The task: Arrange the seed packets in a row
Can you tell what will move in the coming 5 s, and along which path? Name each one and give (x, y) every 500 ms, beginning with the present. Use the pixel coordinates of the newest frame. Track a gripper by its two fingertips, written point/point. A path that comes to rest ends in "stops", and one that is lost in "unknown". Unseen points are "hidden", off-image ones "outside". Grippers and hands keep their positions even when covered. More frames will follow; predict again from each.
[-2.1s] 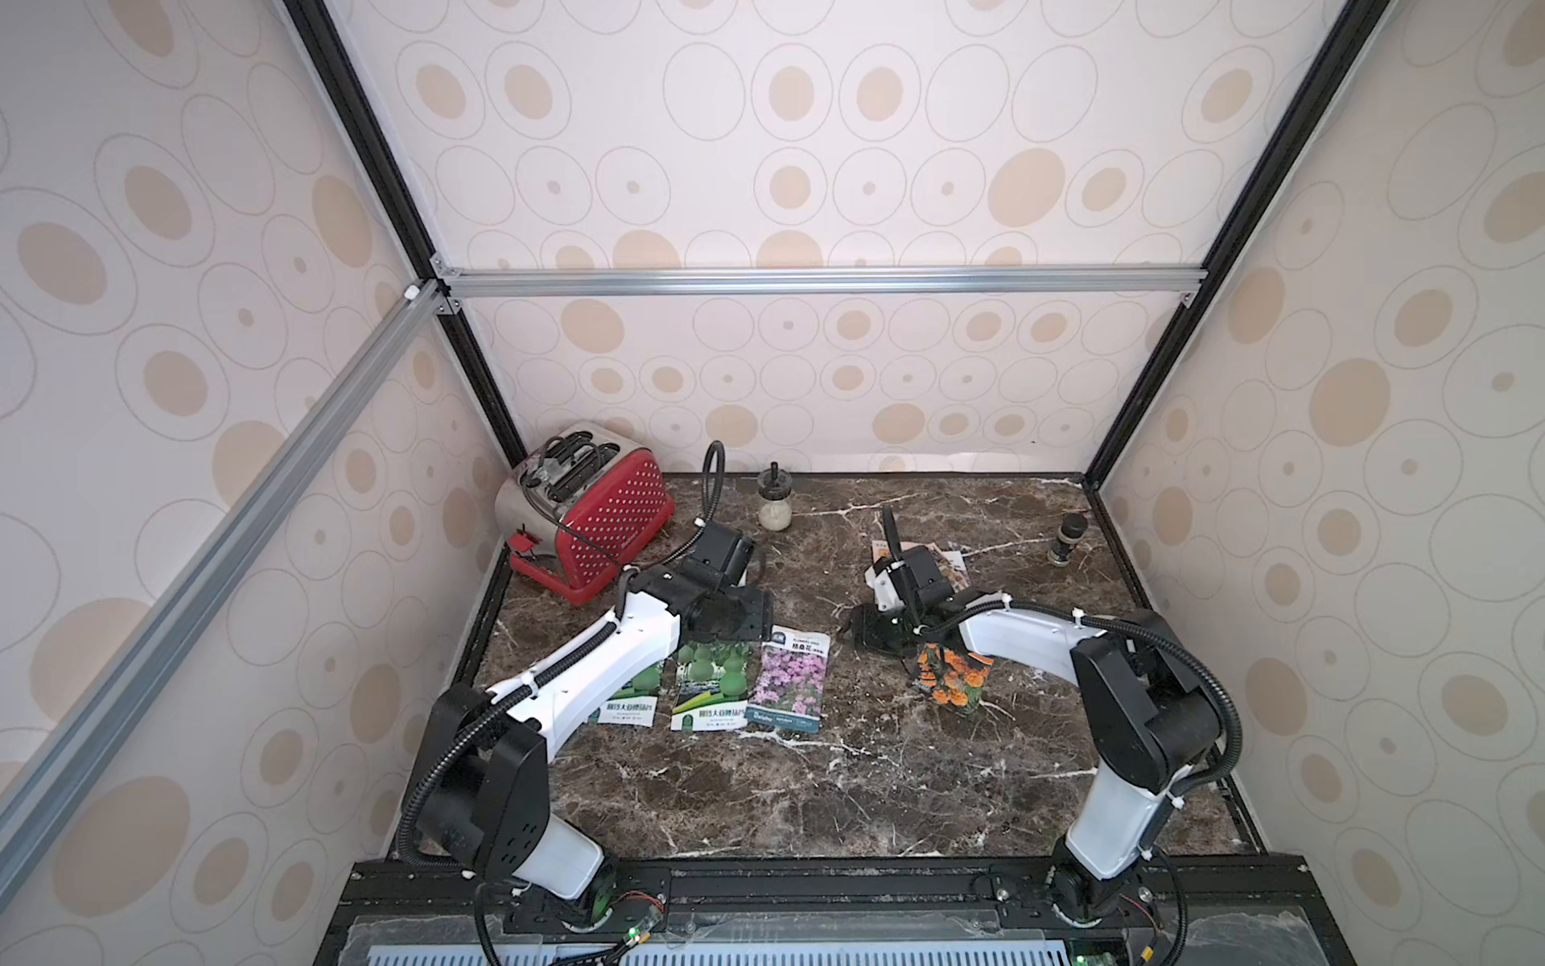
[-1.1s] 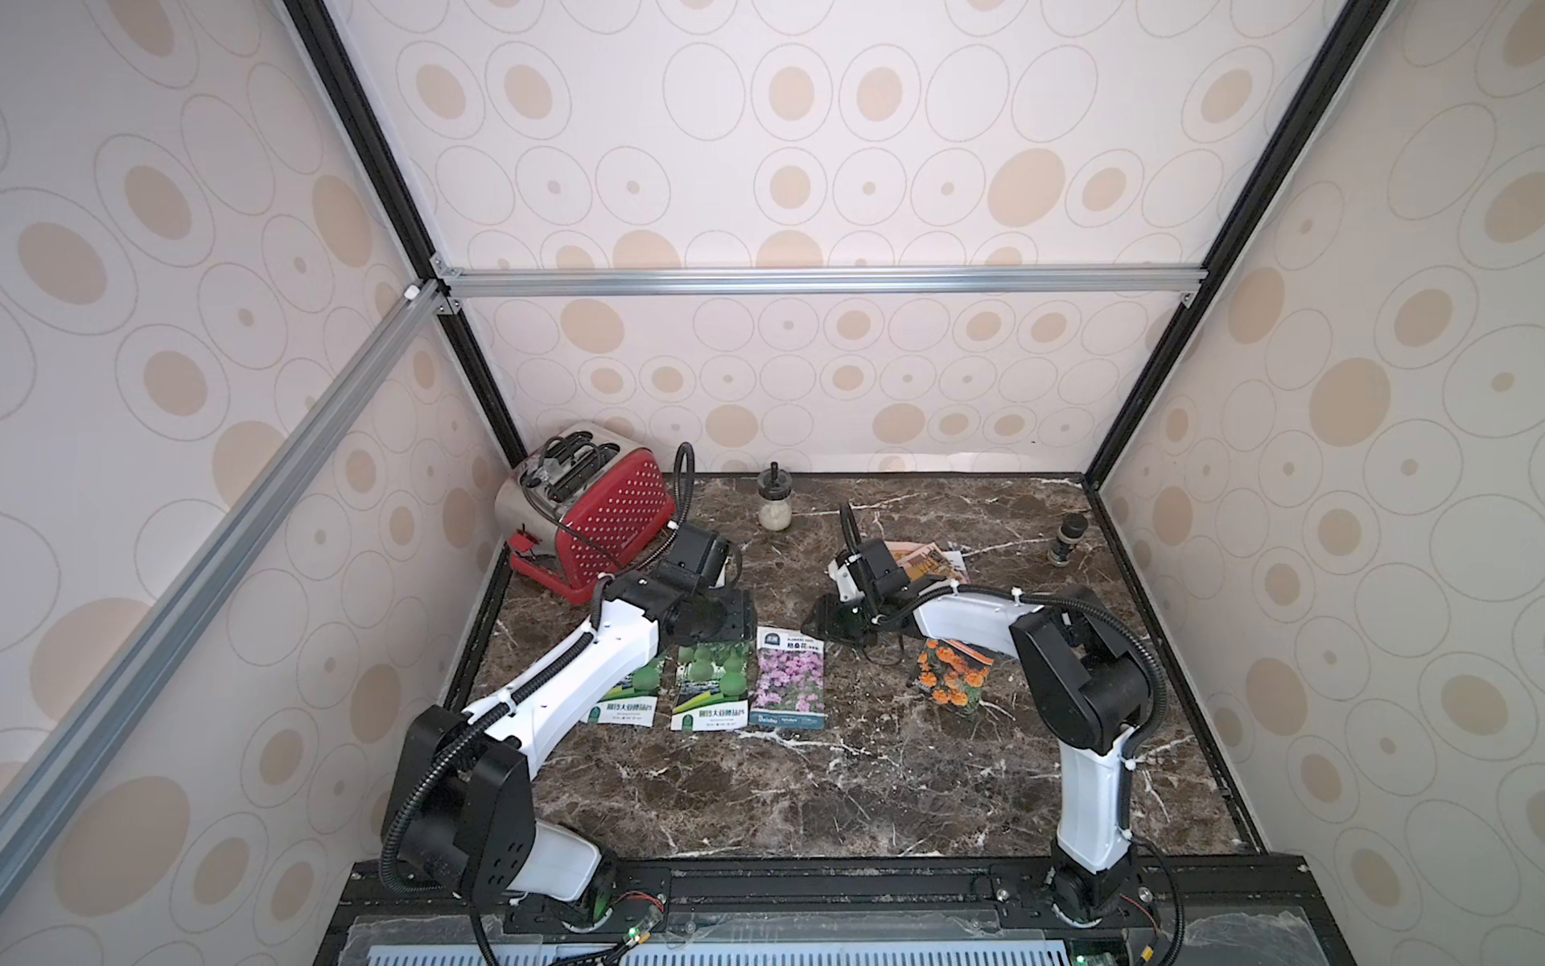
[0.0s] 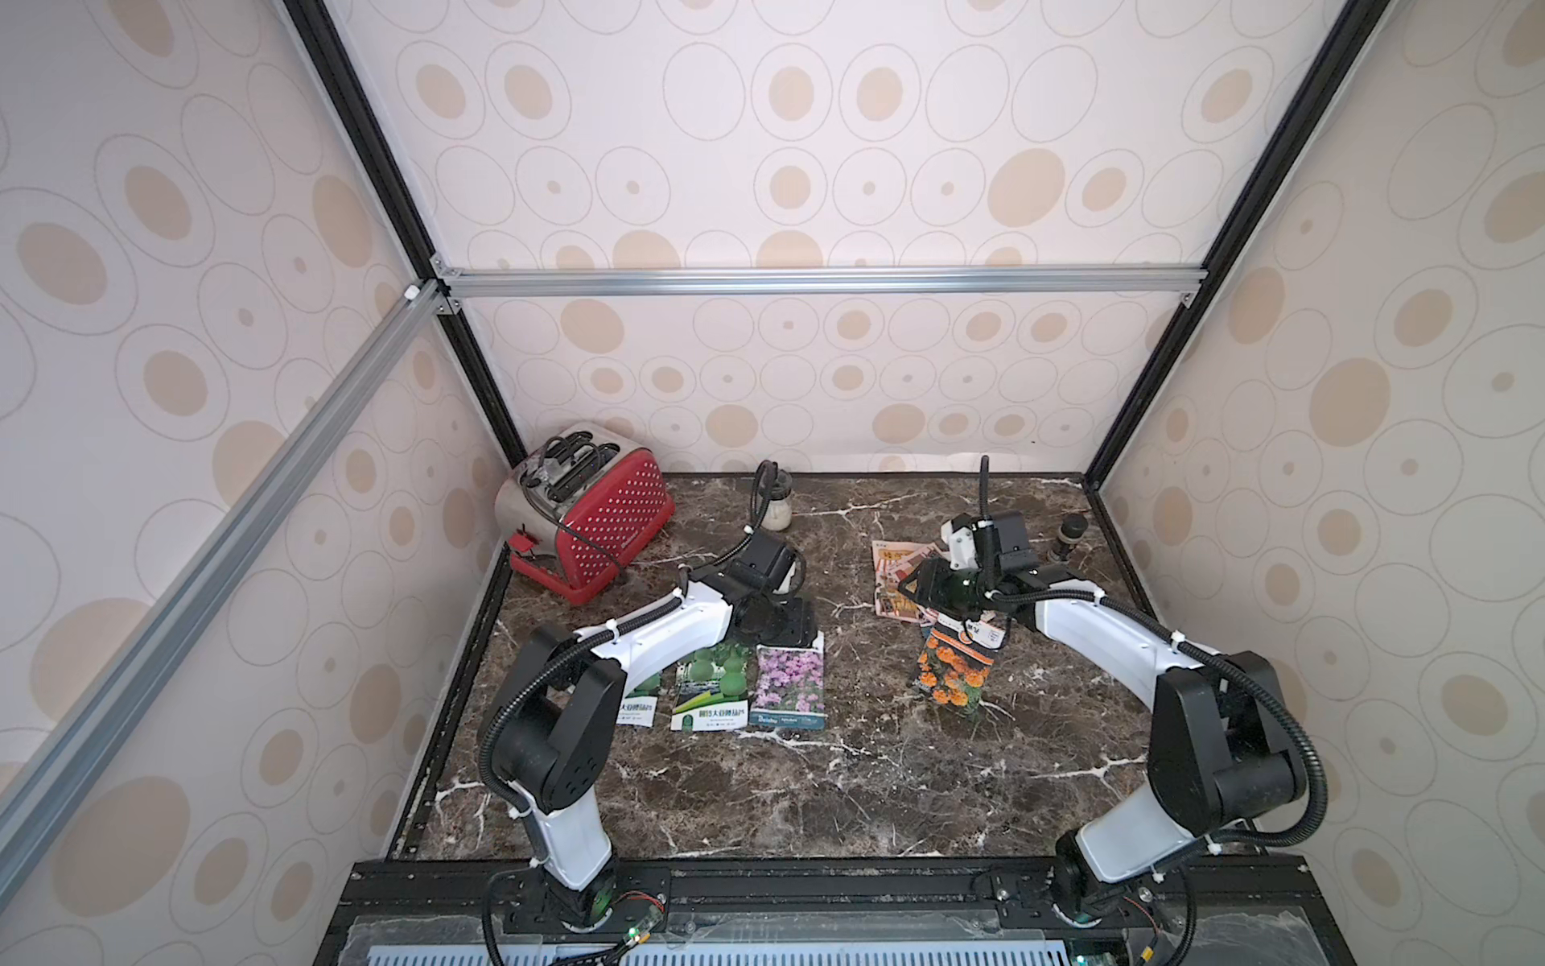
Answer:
purple flower seed packet: hidden hidden hidden hidden (938, 596) (942, 594) (942, 594) (941, 590) (935, 567) (919, 554) (867, 594)
orange marigold seed packet: (958, 659) (958, 659) (958, 659) (962, 660) (978, 664) (978, 664) (982, 666) (986, 671) (994, 692) stops
peach seed packet with striped awning: (942, 589) (942, 589) (942, 589) (952, 592) (982, 601) (982, 602) (981, 603) (983, 605) (995, 611) stops
robot's left gripper: (774, 633)/(814, 633) (806, 595)/(844, 595) (848, 602)/(882, 602) (856, 600)/(890, 600) (894, 613)/(928, 615) (917, 622)/(949, 622) (921, 620)/(953, 618) (931, 625)/(934, 625) (937, 601)/(938, 601) (894, 590)/(896, 591) (808, 643)/(810, 643)
robot's right gripper: (899, 587)/(920, 596) (919, 585)/(943, 599) (928, 574)/(959, 594) (944, 580)/(974, 602) (983, 595)/(1015, 619) (962, 561)/(986, 580) (938, 566)/(958, 583) (937, 570)/(955, 588) (965, 551)/(989, 569) (975, 547)/(1002, 563) (896, 585)/(921, 599)

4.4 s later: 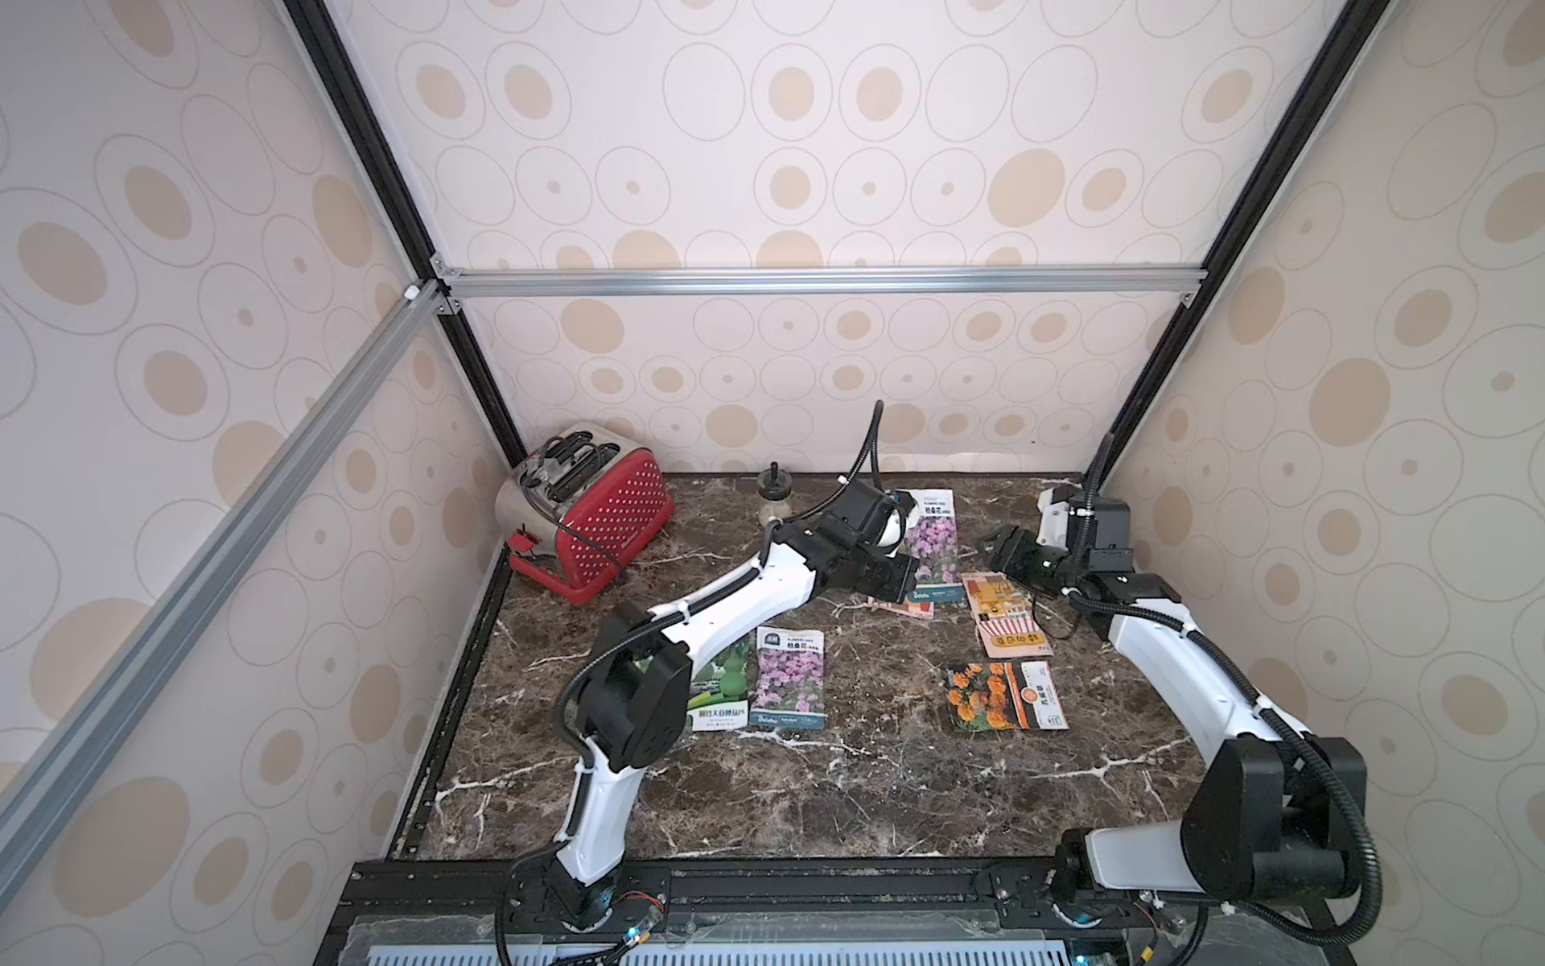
purple flower seed packet: (929, 546) (878, 586) (826, 625) (856, 654) (875, 673) (877, 677) (879, 681) (879, 681) (872, 679) stops
robot's left gripper: (911, 585)/(913, 585) (811, 634)/(813, 634) (813, 665)/(815, 665) (845, 694)/(846, 694) (848, 711)/(849, 711) (824, 701)/(849, 707) (793, 616)/(833, 622) (759, 611)/(800, 614) (744, 615)/(786, 618) (734, 614)/(776, 616) (794, 598)/(834, 600)
robot's right gripper: (977, 542)/(1004, 559) (913, 580)/(939, 594) (882, 583)/(905, 599) (926, 597)/(953, 616) (936, 573)/(967, 591) (934, 595)/(968, 614) (883, 635)/(920, 645) (861, 672)/(905, 669) (847, 683)/(891, 680) (843, 681)/(888, 678) (923, 597)/(965, 612)

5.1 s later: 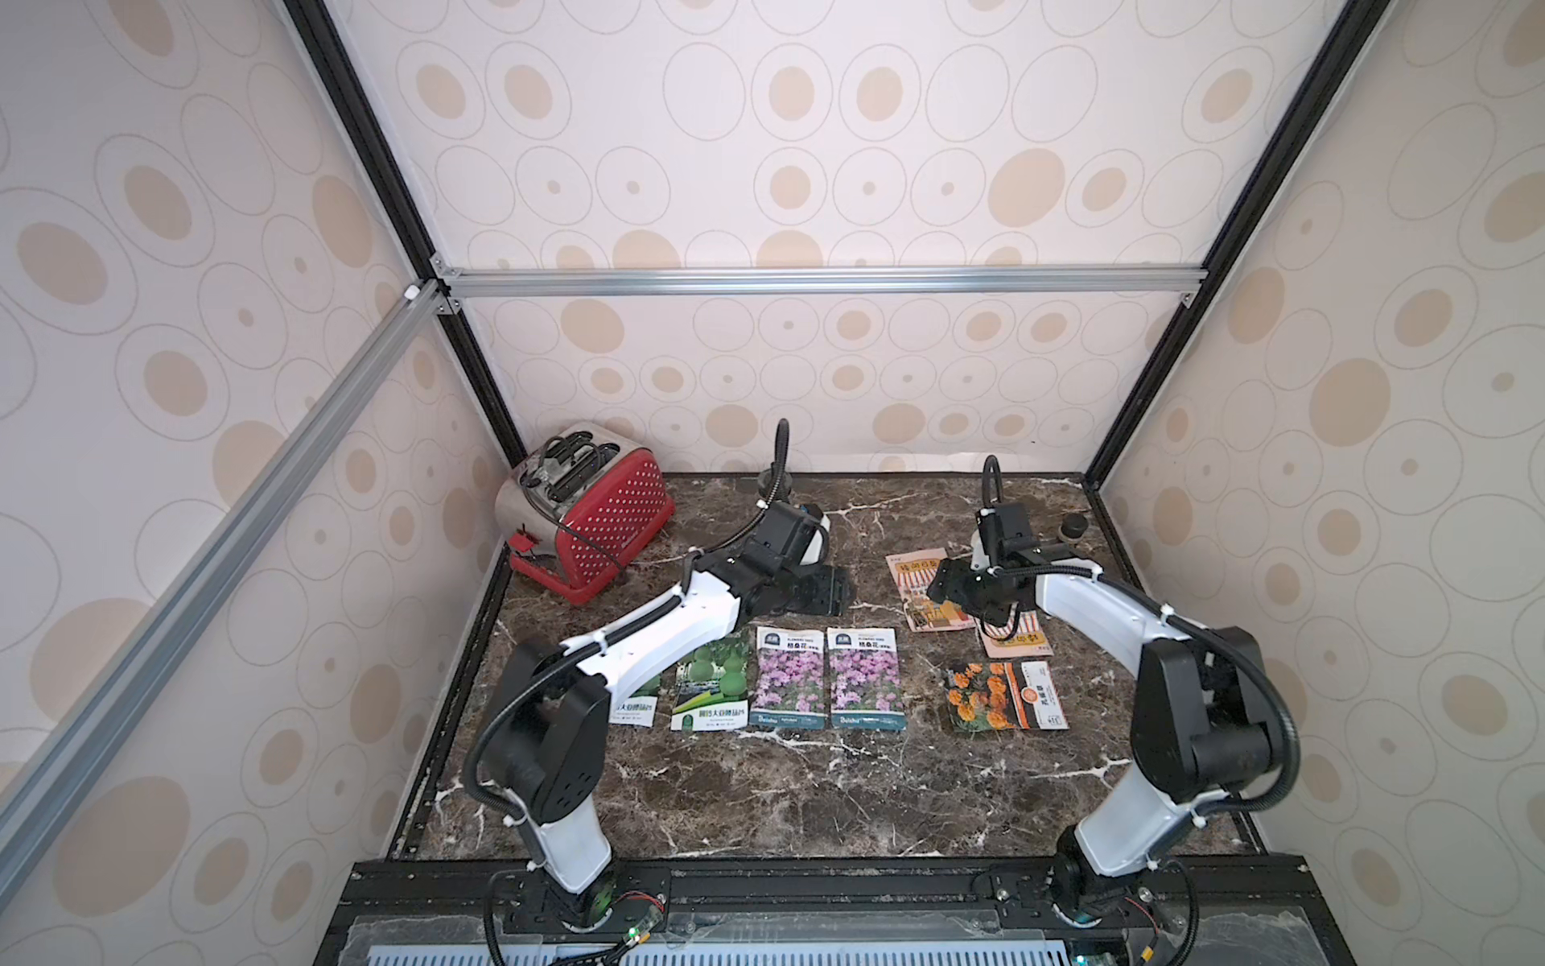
orange marigold seed packet: (1002, 696) (1002, 696) (1002, 696) (1014, 701) (1028, 704) (1037, 706) (1061, 709) (1077, 709) stops
robot's left gripper: (814, 592)/(853, 594) (848, 587)/(885, 588) (854, 590)/(890, 590) (856, 589)/(891, 589) (857, 592)/(892, 593) (857, 594)/(893, 595) (858, 597)/(893, 597) (856, 604)/(890, 604) (864, 590)/(899, 590) (866, 578)/(900, 576) (815, 568)/(852, 562)
robot's right gripper: (927, 592)/(967, 608) (917, 587)/(955, 603) (942, 655)/(980, 680) (971, 675)/(1009, 710) (1058, 654)/(1093, 699) (980, 677)/(1014, 718) (1001, 671)/(1032, 717) (1061, 655)/(1092, 704) (1012, 588)/(1048, 623) (929, 558)/(963, 578) (904, 571)/(945, 576)

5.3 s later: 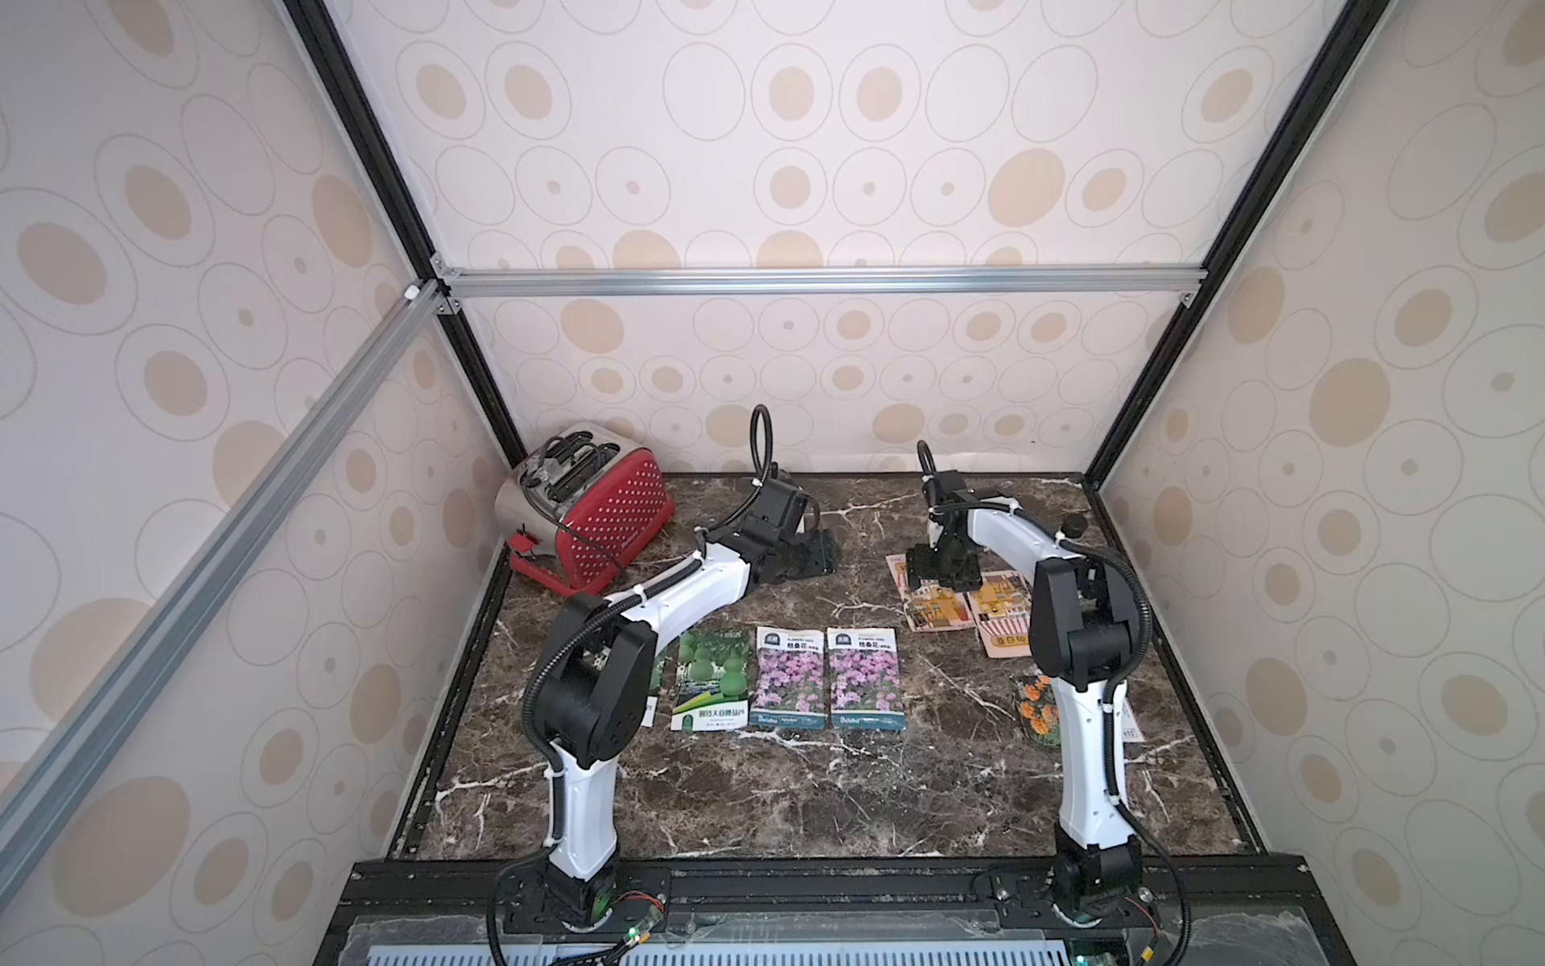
orange marigold seed packet: (1077, 708) (1077, 708) (1077, 708) (1077, 708) (1077, 708) (1077, 708) (1117, 727) (1132, 732) stops
peach seed packet with striped awning: (929, 592) (934, 623) (939, 655) (942, 678) stops
robot's left gripper: (803, 561)/(839, 554) (800, 571)/(837, 565) (801, 574)/(837, 567) (801, 579)/(837, 572) (806, 578)/(842, 571) (848, 572)/(885, 570) (847, 575)/(884, 574) (852, 576)/(889, 575) stops
robot's right gripper: (910, 587)/(952, 589) (916, 614)/(958, 617) (922, 657)/(966, 663) (924, 675)/(970, 684) (962, 615)/(1013, 633) (996, 672)/(1043, 702) (1033, 684)/(1072, 728) (1052, 637)/(1094, 676) (999, 617)/(1049, 635) (997, 620)/(1046, 633) (1014, 627)/(1019, 629)

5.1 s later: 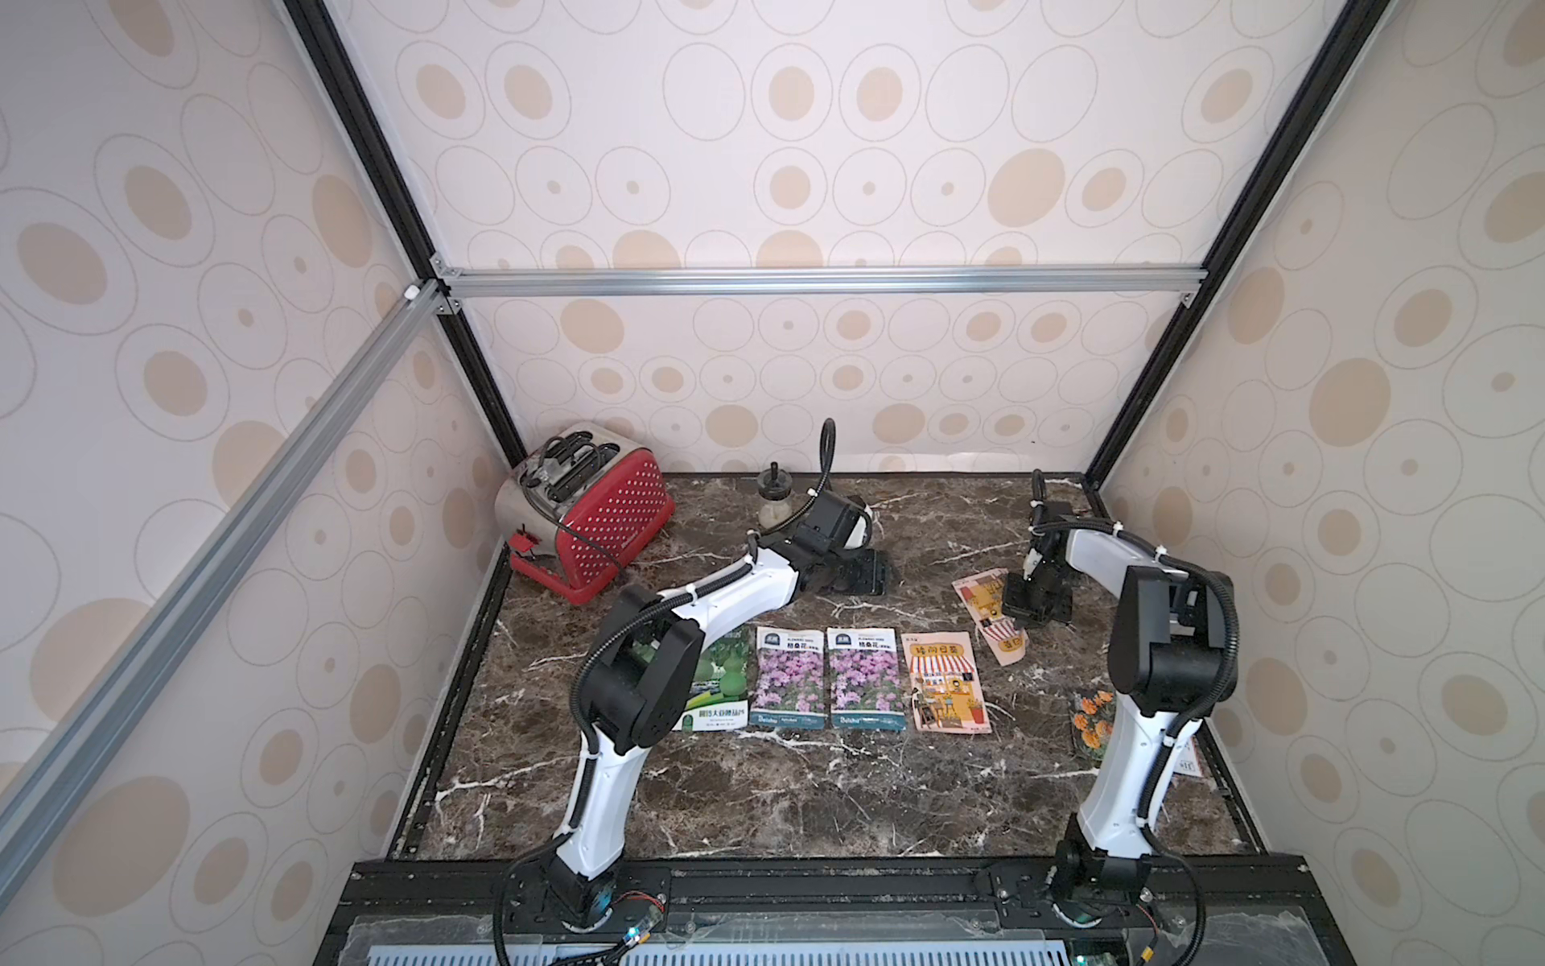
peach seed packet with striped awning: (995, 616) (1009, 553) (969, 537) (947, 538) (937, 538) (935, 505) (931, 455) (933, 443) (936, 450) (905, 507) (886, 525)
robot's left gripper: (863, 580)/(900, 580) (885, 553)/(921, 552) (905, 525)/(933, 532) (908, 508)/(930, 519) (922, 511)/(924, 512) (909, 469)/(910, 469) (892, 448)/(893, 447) (897, 440)/(898, 439) (885, 461)/(912, 447) (846, 441)/(869, 448) (869, 477)/(877, 493)
robot's right gripper: (1016, 627)/(1017, 627) (1024, 566)/(1024, 566) (990, 546)/(991, 547) (969, 550)/(970, 550) (959, 555)/(960, 555) (975, 507)/(1025, 529) (952, 471)/(970, 511) (937, 459)/(941, 489) (947, 473)/(947, 474) (921, 509)/(922, 509) (898, 539)/(899, 539)

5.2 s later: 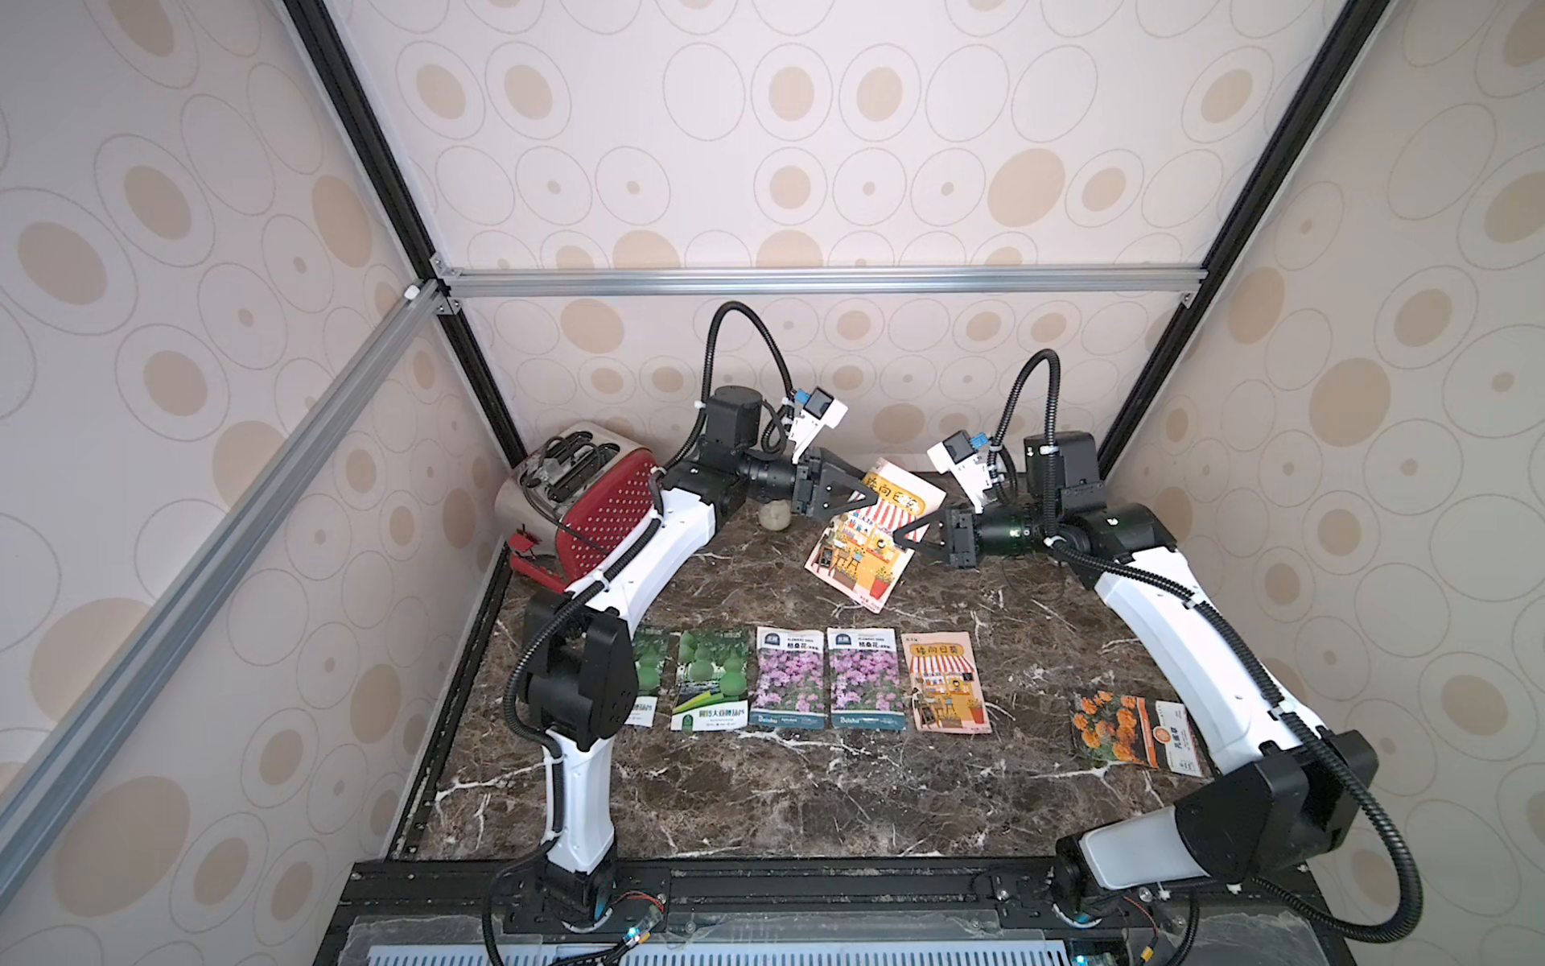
peach seed packet with striped awning: (876, 534) (882, 531) (891, 529) (896, 528) (907, 520) (938, 530) (965, 584) (997, 628) (1022, 660) (1026, 671) (1026, 676)
robot's left gripper: (873, 485)/(877, 500) (876, 500)/(877, 504) (876, 495)/(876, 495) (879, 499)/(879, 500) (886, 525)/(887, 526) (909, 515)/(910, 516) (954, 608)/(956, 608) (992, 628)/(994, 627) (1010, 670)/(1011, 670) (1007, 677)/(1012, 676) (992, 679)/(1017, 677)
robot's right gripper: (896, 536)/(896, 535) (902, 537)/(902, 537) (913, 534)/(913, 534) (921, 533)/(921, 533) (925, 524)/(926, 524) (967, 522)/(1029, 520) (1040, 562)/(1117, 572) (1068, 587)/(1151, 600) (1069, 613)/(1152, 628) (1066, 621)/(1148, 638) (1073, 624)/(1155, 645)

